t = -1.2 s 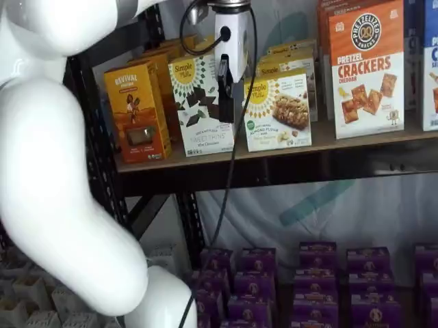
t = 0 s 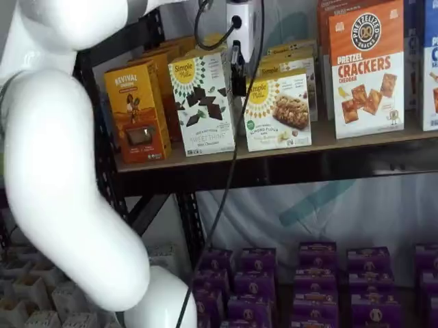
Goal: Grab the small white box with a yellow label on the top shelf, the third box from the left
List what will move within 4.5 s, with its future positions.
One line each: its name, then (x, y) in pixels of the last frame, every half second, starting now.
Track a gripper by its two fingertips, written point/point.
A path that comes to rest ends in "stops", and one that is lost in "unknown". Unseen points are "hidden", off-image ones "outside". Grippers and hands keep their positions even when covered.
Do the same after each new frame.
gripper: (240, 94)/(248, 66) (253, 101)/(260, 76) (254, 107)/(260, 86) (255, 109)/(262, 92) (255, 108)/(261, 93) (255, 106)/(260, 92) (255, 105)/(259, 93) (256, 105)/(258, 96) (256, 105)/(258, 97) (248, 105)/(251, 99)

